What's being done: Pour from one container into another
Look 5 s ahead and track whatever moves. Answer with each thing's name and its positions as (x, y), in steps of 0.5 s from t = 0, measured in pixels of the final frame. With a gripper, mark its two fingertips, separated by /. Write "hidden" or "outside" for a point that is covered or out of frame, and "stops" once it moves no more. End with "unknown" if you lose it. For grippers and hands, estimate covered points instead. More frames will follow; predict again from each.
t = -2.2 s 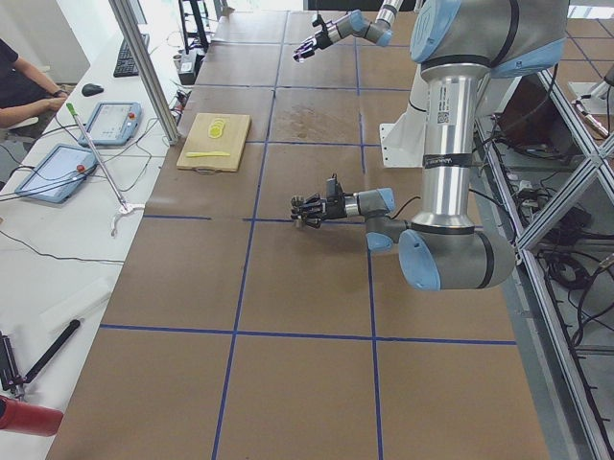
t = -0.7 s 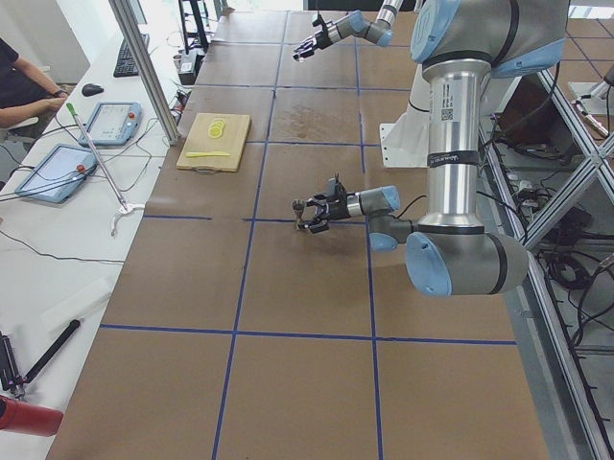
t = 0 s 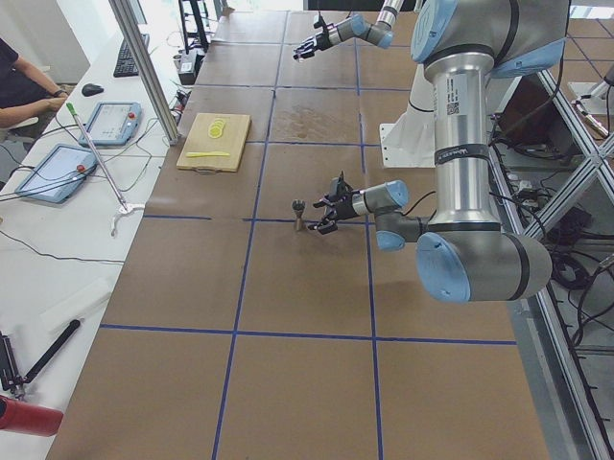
small clear glass cup: (298, 57) (300, 59) (304, 67) (310, 79) stops
robot's left gripper: (310, 227)/(314, 207) (323, 221)/(329, 200) (337, 195)/(343, 175) (331, 180)/(340, 159) (328, 179)/(337, 159) (327, 179)/(336, 159) (327, 179)/(336, 158) (326, 178)/(335, 158) (325, 177)/(334, 156) stops
robot's right gripper: (293, 60)/(294, 55) (294, 61)/(295, 56) (298, 67)/(299, 62) (305, 81)/(306, 76) (306, 85)/(306, 80) (306, 84)/(306, 79) (306, 85)/(307, 78) (308, 86)/(308, 76) (309, 85)/(309, 75) (314, 82)/(314, 72) (324, 80)/(323, 70)

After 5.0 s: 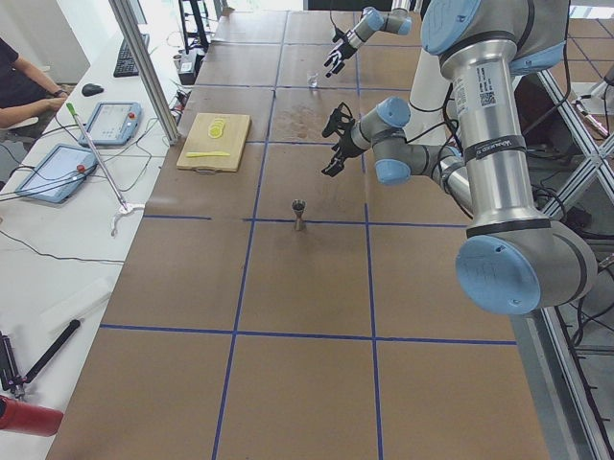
robot's left gripper: (324, 173)/(333, 152) (324, 172)/(333, 151) (320, 179)/(330, 160) (304, 186)/(318, 170) (269, 199)/(288, 184) (234, 249)/(258, 229) (240, 281)/(261, 255) (245, 307)/(264, 277) (241, 315)/(260, 285) (246, 321)/(257, 287) (250, 327)/(257, 293)
robot's right gripper: (325, 79)/(324, 70) (335, 72)/(334, 62) (336, 51)/(336, 41) (331, 32)/(328, 22) (320, 19)/(316, 9) (315, 11)/(311, 5) (315, 7)/(312, 3) (318, 9)/(315, 4) stops

